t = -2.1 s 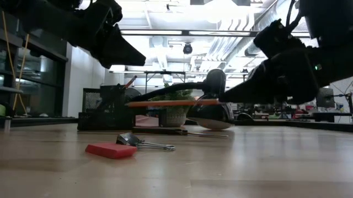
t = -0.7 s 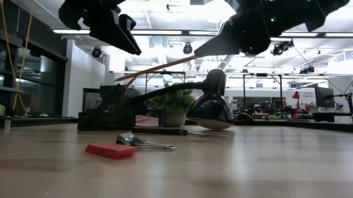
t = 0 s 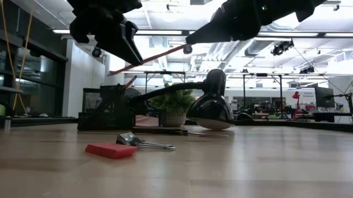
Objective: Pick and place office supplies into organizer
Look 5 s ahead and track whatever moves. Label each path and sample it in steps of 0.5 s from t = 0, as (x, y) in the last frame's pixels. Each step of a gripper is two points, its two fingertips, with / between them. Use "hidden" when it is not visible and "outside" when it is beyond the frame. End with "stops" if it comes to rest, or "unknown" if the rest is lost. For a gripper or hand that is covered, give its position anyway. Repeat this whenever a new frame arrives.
orange pencil: (148, 60) (148, 57) (148, 58) (140, 63) (125, 53) (113, 57) (106, 63) (101, 68) (103, 69) (106, 79) (109, 90)
robot's left gripper: (142, 64)/(139, 65) (145, 64)/(142, 65) (144, 65)/(143, 65) (139, 69)/(139, 69) (123, 56)/(123, 56) (114, 58)/(114, 58) (103, 72)/(103, 72) (103, 71)/(103, 71) (106, 69)/(106, 68) (111, 70)/(113, 70) (117, 61)/(118, 60)
robot's right gripper: (186, 41)/(186, 41) (185, 37)/(185, 37) (185, 38)/(185, 38) (185, 39)/(185, 38) (185, 38)/(185, 38) (185, 38)/(185, 38) (185, 36)/(184, 37) (184, 34)/(184, 35) (184, 33)/(184, 35) (184, 33)/(184, 35) (188, 45)/(188, 46)

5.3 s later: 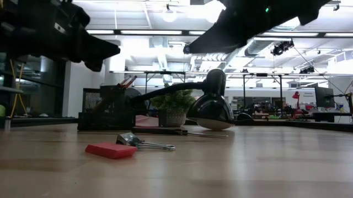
red and black scissors: (178, 132) (178, 132) (178, 132) (178, 132) (178, 132) (177, 132) (176, 129) (175, 116) (180, 86) (186, 44) (171, 26)
robot's left gripper: (119, 51)/(118, 49) (120, 57)/(118, 56) (124, 49)/(122, 48) (123, 51)/(121, 51) (123, 51)/(121, 51) (123, 51)/(121, 51) (123, 51)/(121, 51) (123, 54)/(121, 53) (120, 61)/(118, 61) (133, 43)/(133, 42) (136, 37)/(137, 35)
robot's right gripper: (189, 49)/(188, 52) (155, 82)/(157, 82) (151, 100)/(154, 101) (146, 117)/(150, 117) (153, 121)/(157, 120) (152, 130)/(156, 129) (151, 134)/(152, 133) (142, 114)/(143, 114) (163, 81)/(163, 81) (170, 34)/(170, 34) (161, 13)/(162, 13)

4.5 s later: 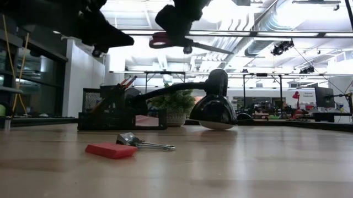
red and black scissors: (186, 44) (171, 26) (165, 21) (165, 24) (163, 23) (159, 25) (155, 28) (152, 28) (143, 27) (126, 41) (109, 56)
robot's left gripper: (133, 43)/(133, 42) (136, 37)/(137, 35) (133, 26)/(134, 24) (131, 23)/(132, 22) (130, 27)/(132, 21) (131, 22)/(132, 16) (131, 21)/(131, 20) (130, 21)/(130, 21) (122, 11)/(122, 11) (96, 22)/(96, 22) (91, 39)/(91, 39)
robot's right gripper: (170, 34)/(170, 34) (161, 13)/(162, 13) (154, 13)/(155, 12) (151, 11)/(151, 10) (149, 9)/(149, 9) (144, 6)/(144, 6) (144, 7)/(145, 7) (146, 7)/outside (177, 3)/outside (187, 18)/(191, 14) (187, 19)/(191, 16)

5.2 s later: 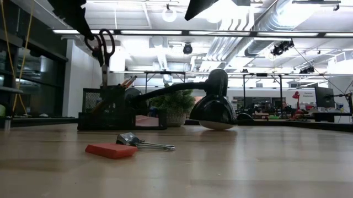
red and black scissors: (103, 62) (100, 51) (99, 50) (99, 60) (101, 63) (100, 67) (97, 70) (97, 70) (105, 79) (111, 85) (112, 86)
robot's left gripper: (92, 40)/(92, 40) (91, 27)/(91, 27) (86, 25)/(86, 24) (88, 39)/(88, 39) (92, 38)/(92, 38) (94, 41)/(94, 41) (95, 43)/(95, 43) (95, 43)/(95, 43) (98, 44)/(98, 44) (101, 41)/(102, 42) (103, 41)/(103, 42)

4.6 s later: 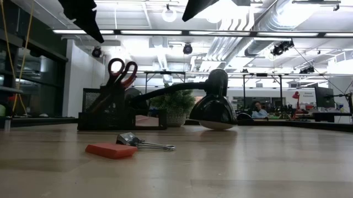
black binder clip: (142, 142) (142, 142) (142, 142) (142, 142) (142, 142) (142, 142) (143, 142) (145, 141) (141, 114) (133, 92) (118, 86)
robot's left gripper: (101, 41)/(102, 42) (104, 41)/(104, 41) (105, 39)/(102, 35) (95, 47)/(91, 41) (95, 47)/(91, 41) (95, 46)/(91, 40) (95, 46)/(91, 40) (95, 46)/(91, 40) (94, 48)/(89, 43) (88, 51)/(82, 46) (77, 48)/(69, 41)
robot's right gripper: (184, 20)/(189, 17) (189, 24)/(193, 22) (204, 59)/(208, 56) (182, 66)/(183, 71) (145, 97)/(150, 98) (146, 121)/(153, 118) (151, 142)/(157, 137) (153, 147)/(154, 147) (146, 116)/(146, 116) (138, 91)/(138, 91) (116, 81)/(116, 81)

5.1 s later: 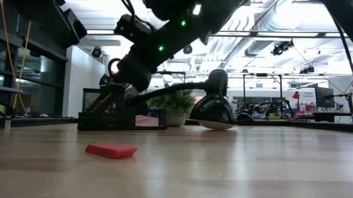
orange pencil: (111, 96) (109, 96) hidden hidden (100, 97) (100, 97) hidden (100, 97) stops
red and black scissors: (112, 86) (110, 86) (106, 87) hidden (104, 87) stops
black binder clip: (114, 85) (103, 99) (95, 105) hidden hidden hidden hidden hidden hidden hidden hidden
black mesh desk organizer: (119, 110) (117, 110) (110, 110) stops
robot's left gripper: (77, 43)/(69, 36) (78, 27)/(71, 17) (79, 27)/(72, 18) (80, 27)/(73, 18) (81, 25)/(74, 16) (81, 25)/(74, 16) (80, 25)/(73, 16) (79, 28)/(71, 19) (88, 36)/(72, 29) (103, 82)/(84, 81) (125, 110)/(107, 111)
robot's right gripper: (115, 80)/(115, 80) (105, 98)/(105, 98) (103, 104)/(103, 103) (100, 97)/(100, 97) (103, 105)/(103, 105) (104, 108)/(104, 107) (99, 101)/(103, 93) (121, 54)/(125, 51) (188, 17)/(192, 15) (194, 12)/(199, 10) (195, 13)/(199, 12)

